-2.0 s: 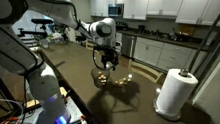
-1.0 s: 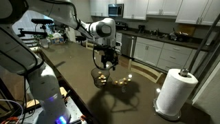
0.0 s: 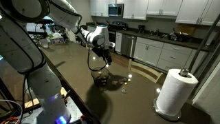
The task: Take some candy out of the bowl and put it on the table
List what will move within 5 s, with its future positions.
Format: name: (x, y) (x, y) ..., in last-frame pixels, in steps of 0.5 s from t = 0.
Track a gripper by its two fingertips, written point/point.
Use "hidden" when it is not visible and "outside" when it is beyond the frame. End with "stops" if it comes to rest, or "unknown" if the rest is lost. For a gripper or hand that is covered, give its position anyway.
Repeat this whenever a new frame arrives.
gripper: (109, 65)/(105, 61) (109, 66)/(105, 61) (105, 66)/(104, 61) (100, 69)/(102, 64) (101, 70)/(103, 66) (103, 74)/(105, 69) (101, 77)/(102, 72) (104, 79)/(103, 75) (107, 78)/(105, 73) stops

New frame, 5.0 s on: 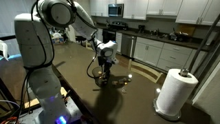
gripper: (106, 78)/(104, 73) (106, 78)/(105, 73) (104, 79)/(103, 74) (103, 80)/(102, 74) (103, 79)/(102, 74) (101, 82)/(100, 76) (105, 84)/(102, 79) (106, 83)/(103, 78) (108, 83)/(104, 78) stops

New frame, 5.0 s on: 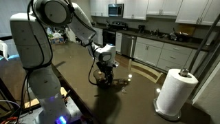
small wrapped candy: (106, 82) (107, 82) (107, 82) (107, 82) (107, 81) (106, 78) (105, 74) (107, 69) (110, 64) stops
gripper: (109, 82)/(106, 78) (109, 83)/(106, 78) (107, 83)/(106, 81) (107, 82)/(107, 82) (107, 81)/(107, 81) (105, 79)/(105, 79) (105, 76)/(104, 75) (106, 70)/(106, 70) (110, 65)/(110, 64) stops

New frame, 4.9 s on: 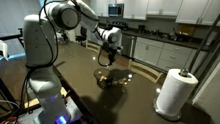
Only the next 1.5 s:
small wrapped candy: (111, 64) (111, 65) (110, 67) (110, 70)

